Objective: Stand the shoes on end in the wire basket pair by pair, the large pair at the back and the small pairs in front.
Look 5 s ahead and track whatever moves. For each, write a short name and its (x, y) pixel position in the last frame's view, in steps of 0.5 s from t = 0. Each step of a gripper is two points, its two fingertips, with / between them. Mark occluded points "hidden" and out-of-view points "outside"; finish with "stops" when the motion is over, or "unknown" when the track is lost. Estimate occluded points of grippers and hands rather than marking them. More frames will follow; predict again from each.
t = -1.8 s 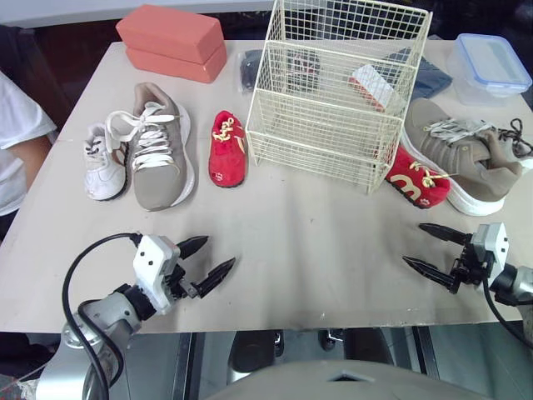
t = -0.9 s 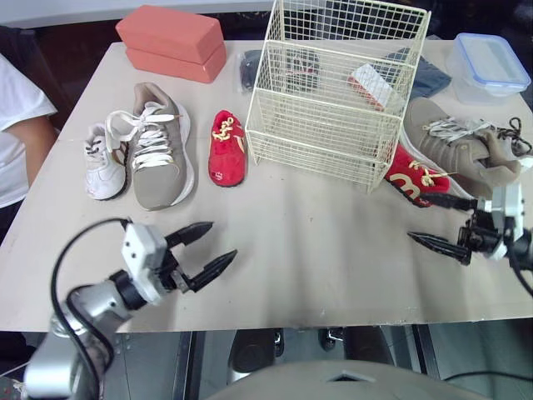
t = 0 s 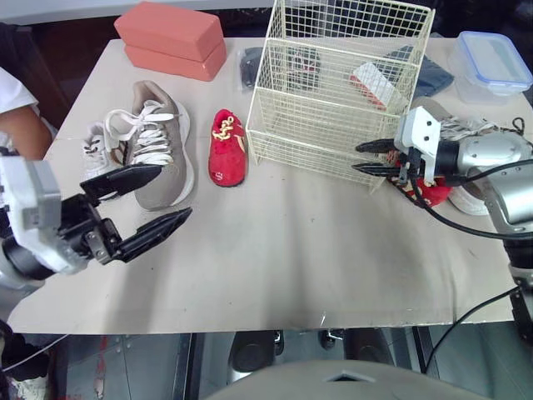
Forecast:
cream wire basket: (337, 89) (330, 85) (326, 85) (324, 88) (321, 90) (322, 93) (324, 93) (324, 93) (322, 92) stops
large gray sneaker: (462, 155) (459, 152) (458, 152) (458, 152) (459, 152) (461, 152) (462, 152) (462, 152) (461, 113) (459, 64) (443, 30)
left gripper: (163, 168)/(192, 208) (182, 159)/(206, 207) (158, 155)/(187, 200) (148, 152)/(176, 194) (137, 148)/(165, 188) (129, 143)/(156, 181) (199, 131)/(216, 185) (229, 141)/(241, 195) (234, 141)/(242, 194) (236, 136)/(241, 189) (245, 121)/(248, 176)
right gripper: (355, 148)/(351, 167) (356, 148)/(352, 156) (360, 148)/(358, 157) (360, 145)/(359, 168) (360, 142)/(360, 179) (374, 132)/(374, 182) (492, 147)/(462, 176) (519, 165)/(480, 179) (517, 132)/(487, 143) (513, 88)/(497, 97) (498, 55)/(493, 63)

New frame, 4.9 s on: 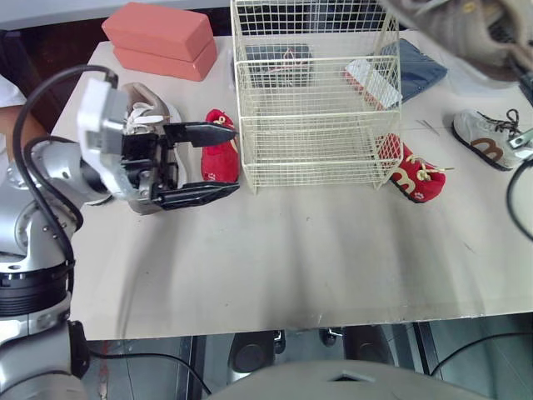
large gray sneaker: (458, 25) (382, 50) (320, 71) (316, 71) (312, 67) (308, 47) (319, 40) (337, 49) (340, 43) (350, 23) (366, 13)
left gripper: (238, 132)/(241, 185) (273, 76)/(279, 139) (301, 31)/(309, 99) (300, 38)/(307, 82) (298, 39)/(303, 61) (288, 15)/(294, 23) (300, 0)/(306, 0) (329, 0)/(335, 0) (316, 0)/(341, 4) (274, 12)/(317, 36) (246, 36)/(273, 80)
right gripper: (510, 52)/(505, 60) (450, 69)/(445, 75) (401, 83)/(396, 87) (397, 79)/(393, 84) (401, 72)/(392, 82) (431, 47)/(401, 81) (433, 20)/(394, 49) (401, 0)/(376, 0) (391, 0)/(381, 0) (390, 0)/(383, 0) outside

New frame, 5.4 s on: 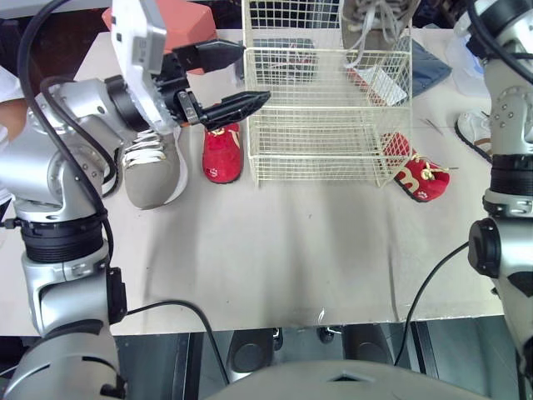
large gray sneaker: (379, 25) (379, 48) (380, 48) (372, 53) stops
large gray sneaker: (155, 144) (157, 143) (154, 144) (153, 144) (150, 145) (152, 143) (152, 143) (152, 144) (151, 144) (166, 125) (207, 74)
left gripper: (246, 48)/(272, 93) (238, 31)/(267, 76) (233, 24)/(263, 70) (219, 30)/(251, 73) (154, 59)/(191, 85) (90, 107)/(123, 106) (119, 129)/(133, 121) (127, 142)/(139, 133) (132, 153)/(142, 146) (129, 154)/(135, 148) outside
right gripper: (408, 0)/(402, 0) (400, 3)/(395, 7) (396, 9)/(391, 13) (423, 3)/(389, 19) (413, 28)/(378, 73) (338, 85)/(318, 140) (336, 86)/(315, 141) (334, 85)/(312, 140) (333, 84)/(310, 139) (343, 76)/(316, 130) (369, 58)/(333, 107)

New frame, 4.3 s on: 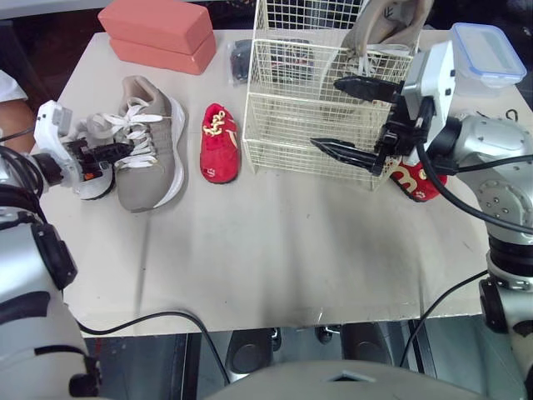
large gray sneaker: (150, 145) (190, 94) (231, 43) (266, 3) (283, 5) (296, 8) (300, 17) (303, 25) (303, 32) (298, 28) (298, 28)
left gripper: (129, 154)/(135, 148) outside outside outside outside (271, 0)/(284, 0) (273, 0)/(285, 0) (275, 0)/(287, 0) (258, 0)/(285, 0) (237, 0)/(301, 6) (226, 0)/(276, 3)
right gripper: (333, 83)/(310, 140) (358, 65)/(326, 116) (384, 47)/(343, 92) (406, 32)/(358, 73) (418, 31)/(367, 69) (422, 27)/(371, 61) (394, 13)/(350, 30) (366, 0)/(329, 0) (346, 0)/(336, 0) stops

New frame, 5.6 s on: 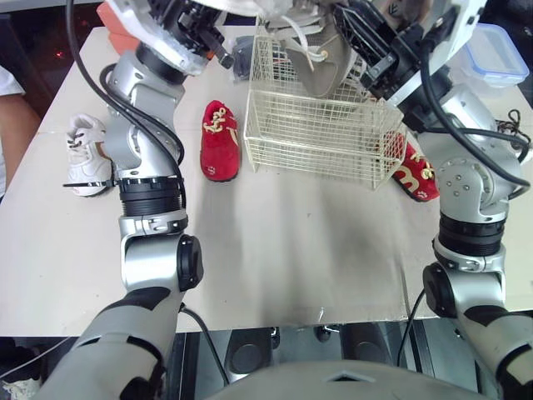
cream wire basket: (332, 88) (332, 88) (332, 88) (336, 87) (338, 87) (339, 87) (341, 87) (352, 87) (342, 87) stops
large gray sneaker: (376, 52) (376, 52) (376, 52) (379, 51) (381, 51) (383, 51) (384, 51) (395, 52) (386, 52) stops
large gray sneaker: (298, 28) (300, 25) hidden (307, 3) (310, 3) (309, 8) (305, 23) (320, 35) (312, 42) (305, 49) (303, 51)
small red shoe: (415, 168) (415, 168) (415, 168) (417, 168) (418, 168) (418, 168) (420, 169) (428, 171) (422, 170) stops
left gripper: (212, 0)/(246, 0) (246, 0)/(258, 0) outside outside outside outside (270, 0)/(280, 0) (291, 0)/(301, 0) (284, 2)/(294, 3) (269, 11)/(285, 16) (267, 14)/(301, 25)
right gripper: (343, 0)/(331, 5) (354, 0)/(306, 17) (393, 5)/(343, 42) (420, 4)/(362, 42) (432, 2)/(370, 41) (435, 0)/(372, 37) (435, 0)/(373, 36) (437, 0)/(375, 35) (437, 0)/(375, 34) (440, 2)/(377, 35) (456, 10)/(395, 45)

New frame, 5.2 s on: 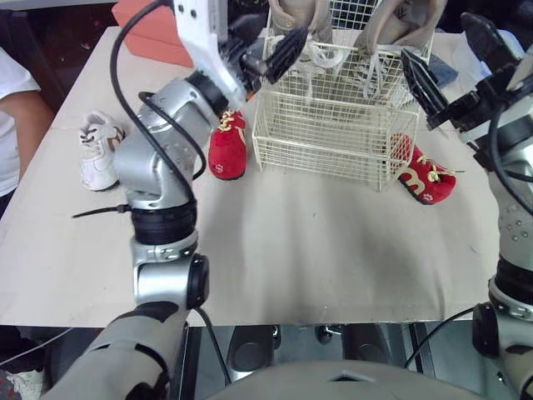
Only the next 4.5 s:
small red shoe: (422, 170) (420, 170) (418, 170) (417, 171) (488, 122) (366, 129) (324, 172) (318, 156) (348, 119) (358, 97)
left gripper: (266, 15)/(307, 28) (273, 71)/(293, 106) (280, 118)/(283, 169) (286, 127)/(286, 178) (285, 135)/(283, 187) (272, 110)/(264, 163) (302, 126)/(300, 171) (313, 139)/(317, 166) (332, 107)/(338, 126) (337, 88)/(347, 104)
right gripper: (462, 13)/(402, 49) (464, 104)/(417, 130) (461, 177)/(428, 194) (441, 181)/(426, 192) (518, 148)/(514, 153) (429, 133)/(425, 153) (365, 162)/(362, 165) (363, 140)/(355, 157) (401, 100)/(373, 156) (390, 90)/(373, 105)

